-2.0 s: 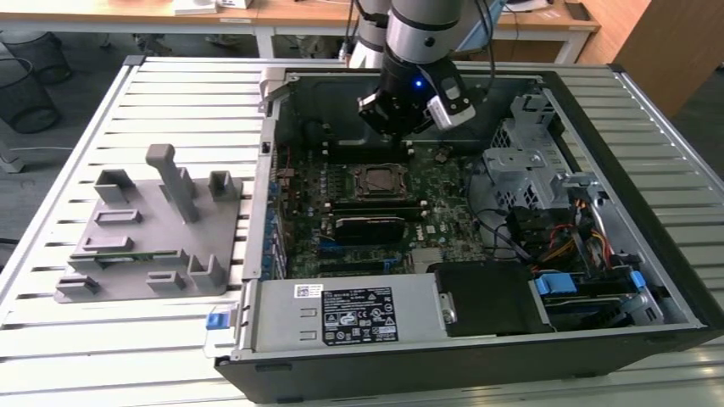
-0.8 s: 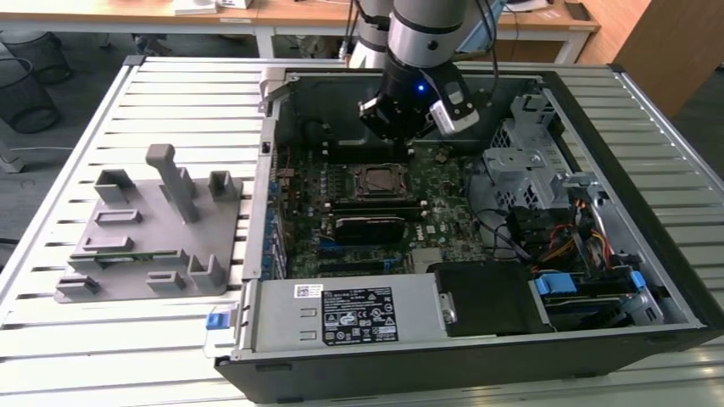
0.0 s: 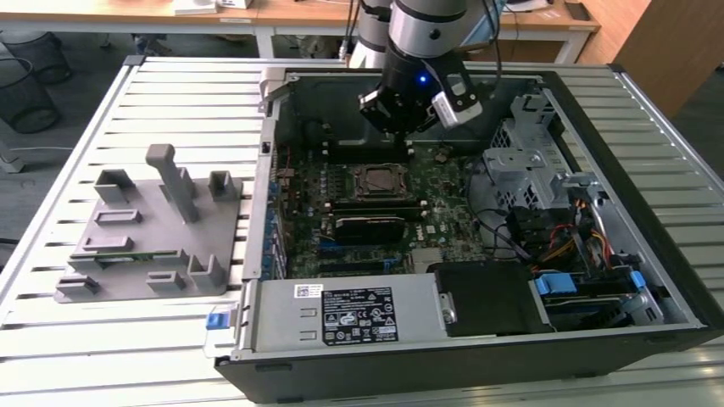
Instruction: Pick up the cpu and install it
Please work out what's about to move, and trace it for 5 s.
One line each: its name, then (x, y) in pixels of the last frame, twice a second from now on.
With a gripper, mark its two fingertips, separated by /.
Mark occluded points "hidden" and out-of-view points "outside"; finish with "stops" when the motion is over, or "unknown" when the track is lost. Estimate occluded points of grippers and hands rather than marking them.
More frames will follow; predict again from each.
gripper: (395, 152)/(395, 152) (396, 154)/(395, 154) (396, 157)/(396, 157) (397, 161)/(396, 161) (395, 161)/(394, 161) (394, 163)/(393, 163) (394, 165)/(394, 165) (393, 169)/(393, 169) (393, 175)/(393, 175) stops

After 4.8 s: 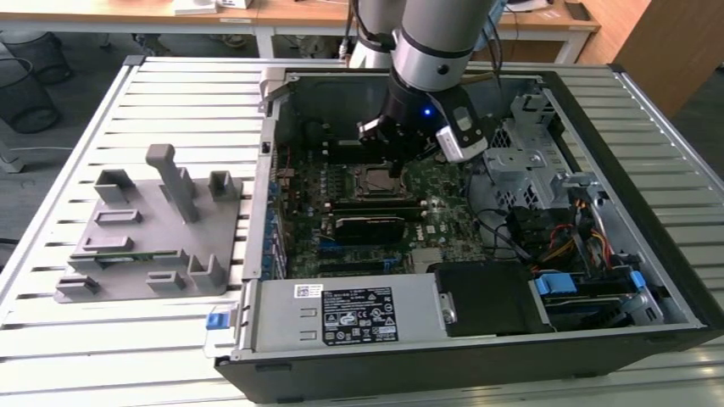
metal CPU socket lever: (398, 182) (397, 183) (395, 184) (392, 185) (389, 187) (387, 188) (385, 189) stops
gripper: (392, 178)/(392, 178) (390, 179)/(389, 179) (389, 182)/(389, 182) (385, 184)/(385, 184) (378, 187)/(378, 187) (374, 189)/(373, 189) (372, 193)/(371, 193) (370, 196)/(370, 196) stops

